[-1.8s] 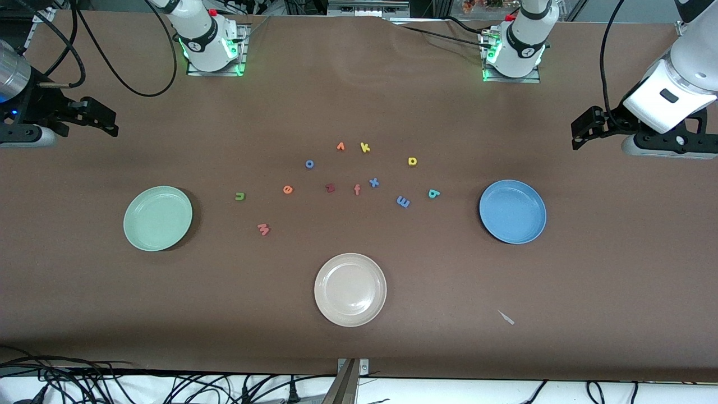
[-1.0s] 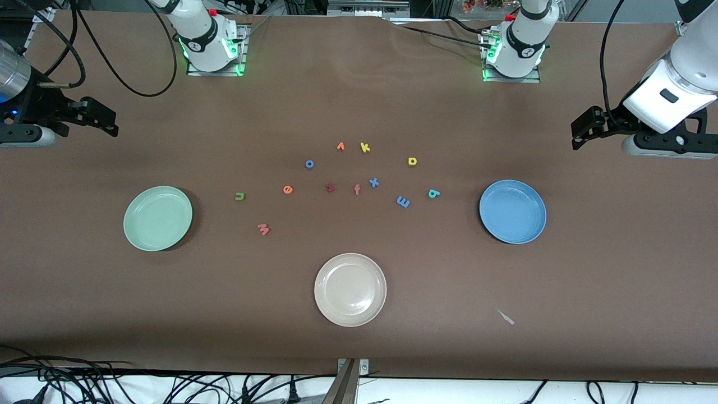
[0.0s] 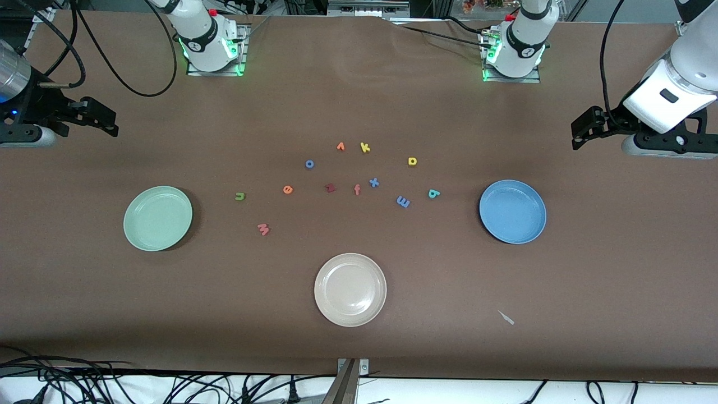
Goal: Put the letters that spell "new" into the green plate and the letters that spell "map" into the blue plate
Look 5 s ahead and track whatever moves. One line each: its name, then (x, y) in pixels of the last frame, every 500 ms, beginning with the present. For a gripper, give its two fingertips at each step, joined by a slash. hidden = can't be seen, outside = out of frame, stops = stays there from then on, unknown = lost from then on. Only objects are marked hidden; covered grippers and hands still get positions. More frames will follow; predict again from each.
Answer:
robot's left gripper: (575, 145)/(622, 148) (575, 145)/(622, 148) (575, 145)/(622, 148) (575, 145)/(622, 148) (575, 145)/(621, 148) (574, 144)/(620, 147) (572, 143)/(619, 146) (527, 151)/(567, 157) (451, 186)/(482, 195) (410, 199)/(440, 203) (382, 201)/(409, 189)
robot's right gripper: (69, 133)/(115, 132) (69, 133)/(115, 132) (69, 133)/(115, 132) (69, 133)/(115, 132) (69, 133)/(115, 132) (70, 133)/(115, 133) (74, 137)/(118, 137) (87, 149)/(129, 148) (113, 160)/(153, 158) (153, 180)/(190, 176) (197, 193)/(229, 190)

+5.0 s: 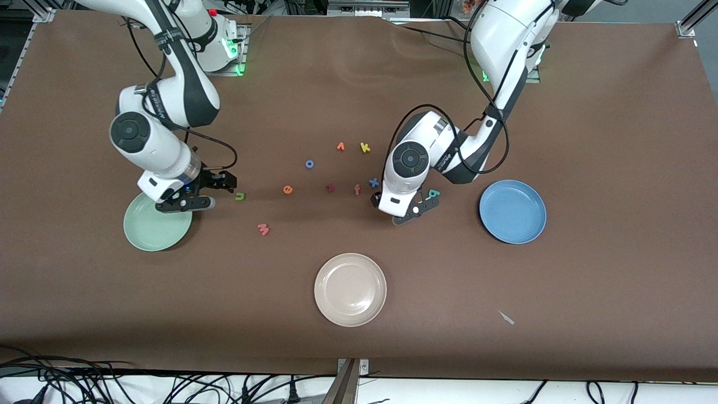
robot's left gripper: (382, 201)/(408, 188) (389, 208)/(407, 186) (389, 209)/(405, 187) (391, 208)/(403, 190) (395, 204)/(399, 197) (399, 205)/(403, 199) (429, 205)/(434, 199) (479, 211)/(486, 206) (499, 210)/(506, 205) (469, 207)/(495, 194) (430, 201)/(450, 180)
robot's right gripper: (198, 193)/(230, 190) (219, 197)/(248, 198) (227, 196)/(254, 199) (229, 196)/(251, 198) (232, 197)/(248, 199) (235, 198)/(245, 199) (235, 199)/(243, 200) (214, 206)/(223, 206) (170, 217)/(179, 215) (159, 224)/(179, 218) (183, 225)/(211, 216)

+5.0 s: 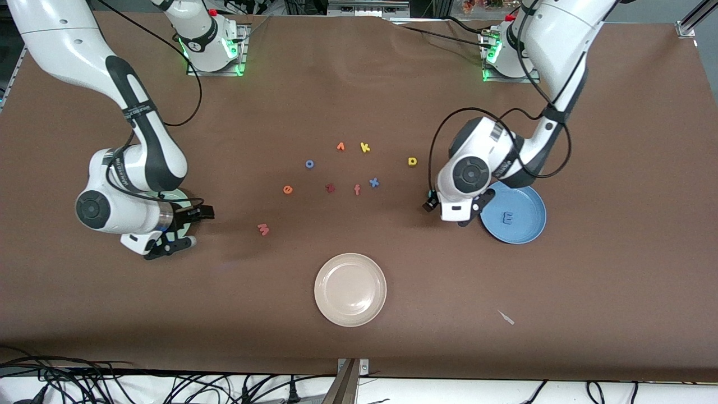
teal letter p: (433, 193) hidden hidden hidden hidden hidden hidden hidden (512, 213) stops
robot's left gripper: (429, 201)/(449, 180) (422, 199)/(439, 179) (425, 197)/(433, 187) (426, 196)/(431, 189) (436, 196)/(442, 190) (470, 202)/(477, 196) (504, 208)/(512, 203) (481, 206)/(505, 193) (428, 180)/(454, 165) (407, 173)/(426, 153) (404, 167)/(419, 148)
robot's right gripper: (184, 225)/(212, 216) (215, 225)/(243, 213) (236, 227)/(264, 214) (241, 230)/(267, 214) (248, 232)/(271, 218) (253, 230)/(268, 221) (255, 230)/(265, 224) (257, 230)/(264, 225) (254, 230)/(261, 226) (218, 227)/(226, 222) (172, 218)/(180, 212)

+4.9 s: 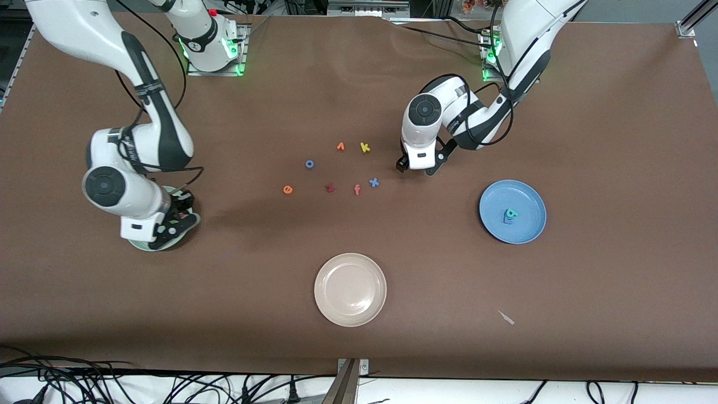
robot's left gripper: (405, 167)/(420, 148) (406, 169)/(419, 152) (405, 169)/(416, 154) (406, 166)/(411, 160) (419, 167)/(425, 160) (461, 182)/(470, 177) (507, 199)/(517, 197) (502, 203)/(524, 199) (497, 206)/(530, 199) (491, 204)/(523, 198) (496, 208)/(528, 203)
robot's right gripper: (178, 218)/(186, 213) (158, 217)/(166, 212) (160, 220)/(180, 207) (184, 213)/(212, 203) (218, 201)/(247, 199) (249, 190)/(278, 193) (265, 190)/(293, 194) (272, 188)/(299, 191) (275, 188)/(299, 191) stops

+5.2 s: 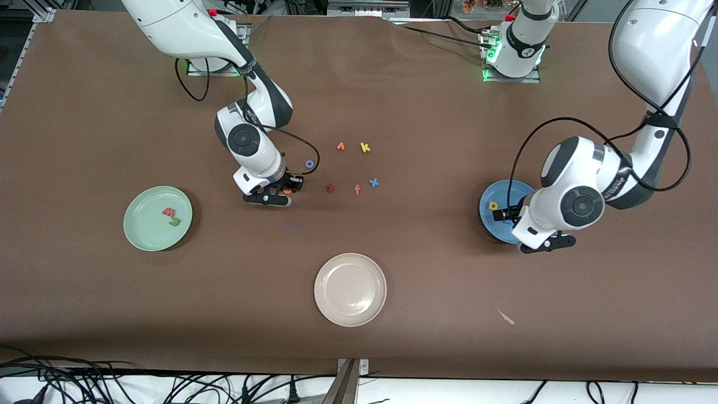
orange letter e: (287, 190) (287, 190) (286, 191) (239, 200) (190, 210) (170, 216) (171, 218) hidden (171, 218) stops
robot's left gripper: (501, 213)/(533, 208) (505, 216)/(537, 214) (521, 223)/(552, 224) (536, 220)/(572, 221) (593, 192)/(632, 188) (629, 153)/(671, 151) (612, 158)/(654, 158) (602, 157)/(644, 158) stops
robot's right gripper: (281, 189)/(294, 190) (283, 190)/(293, 190) (283, 190)/(292, 191) (240, 202)/(250, 202) (182, 214)/(191, 211) (161, 217)/(179, 210) (169, 212)/(198, 199) (183, 198)/(215, 186) (153, 169)/(192, 154) (74, 116)/(121, 105) (71, 119)/(117, 112)

